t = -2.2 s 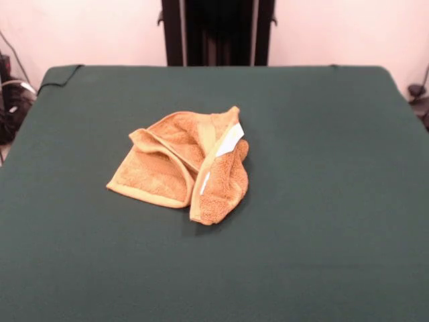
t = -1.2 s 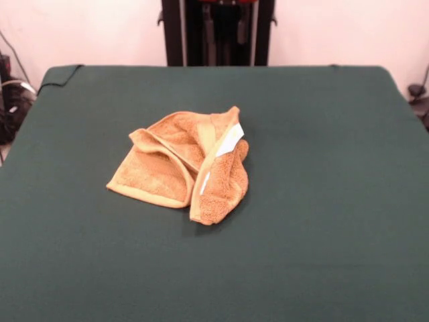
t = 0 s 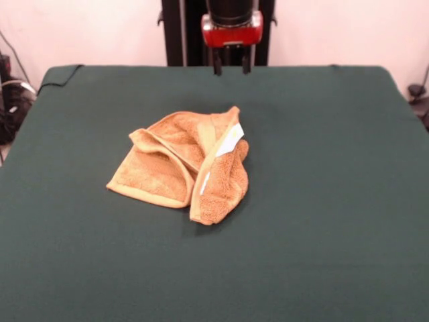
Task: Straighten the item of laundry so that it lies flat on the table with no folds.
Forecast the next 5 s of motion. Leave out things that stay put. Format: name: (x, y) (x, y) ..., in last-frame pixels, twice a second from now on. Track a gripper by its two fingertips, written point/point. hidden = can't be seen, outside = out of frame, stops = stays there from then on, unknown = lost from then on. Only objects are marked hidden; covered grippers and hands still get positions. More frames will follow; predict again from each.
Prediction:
gripper: (247, 72)/(226, 73) (243, 87)/(222, 88) (234, 101)/(212, 101) (229, 107)/(207, 108) (226, 117)/(203, 118) (236, 122)/(213, 122) (242, 125)/(219, 126) (241, 125)/(218, 126) (241, 122)/(218, 123) (244, 117)/(219, 118) (241, 118)/(216, 119)

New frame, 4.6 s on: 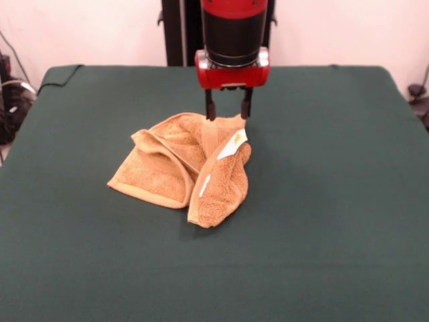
gripper: (243, 117)/(218, 118) (240, 119)/(215, 120) (241, 126)/(218, 127) (245, 128)/(222, 130) (248, 129)/(224, 130) (250, 129)/(227, 130) (257, 128)/(233, 129) (268, 126)/(245, 128) (276, 127)/(253, 128) (262, 128)/(239, 130) (243, 132)/(219, 133)

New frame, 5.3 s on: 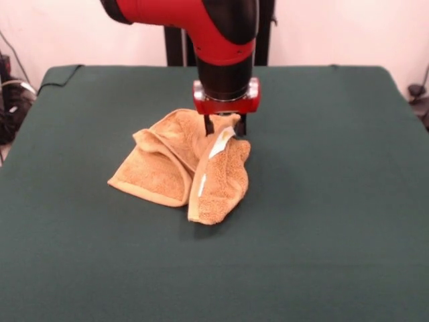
orange towel: (187, 164) (188, 163) (189, 163) (192, 151) (177, 115) (129, 78) (72, 71) (69, 70) (116, 89) (142, 108) (118, 108)
gripper: (240, 135)/(218, 135) (231, 135)/(231, 135) (231, 134)/(231, 134) (233, 92)/(233, 92) (204, 3)/(204, 3) outside outside outside outside outside outside

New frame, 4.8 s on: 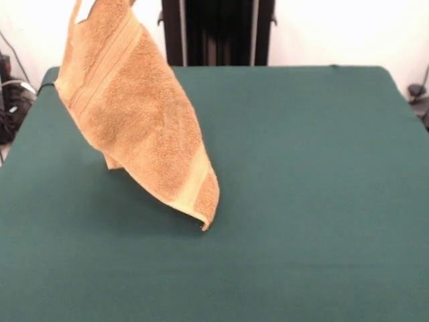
orange towel: (133, 110) (81, 105) (60, 112) (59, 117) (97, 117) (123, 121) (147, 119) (173, 111) (193, 113) (205, 117) (215, 125)
gripper: outside outside outside outside outside outside outside outside (253, 6)/(253, 6) (254, 7)/(254, 7) (264, 33)/(264, 33)

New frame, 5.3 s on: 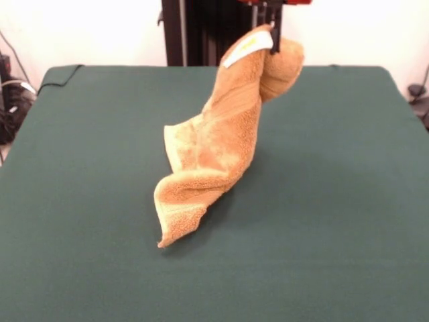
orange towel: (223, 132) (230, 137) (251, 140) (268, 150) (275, 167) (278, 176) stops
gripper: (269, 53)/(269, 53) (284, 62)/(284, 62) (312, 58)/(312, 58) (339, 55)/(339, 55) (354, 56)/(324, 54) (355, 54)/(325, 52) (332, 37)/(302, 35) (219, 3)/outside (146, 38)/(124, 31) (165, 65)/(141, 59) (184, 73)/(159, 68)

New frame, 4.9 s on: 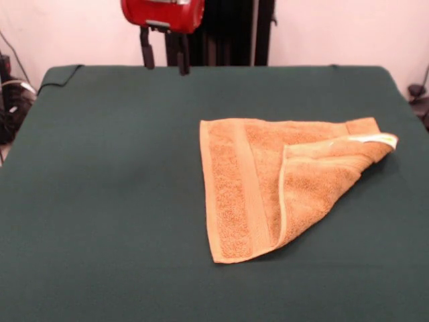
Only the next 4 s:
gripper: (184, 73)/(159, 68) (195, 74)/(170, 70) (232, 83)/(205, 80) (264, 91)/(238, 89) (282, 96)/(256, 93) (280, 102)/(255, 99) (277, 99)/(252, 95) (280, 43)/(252, 40) (287, 10)/(256, 7)

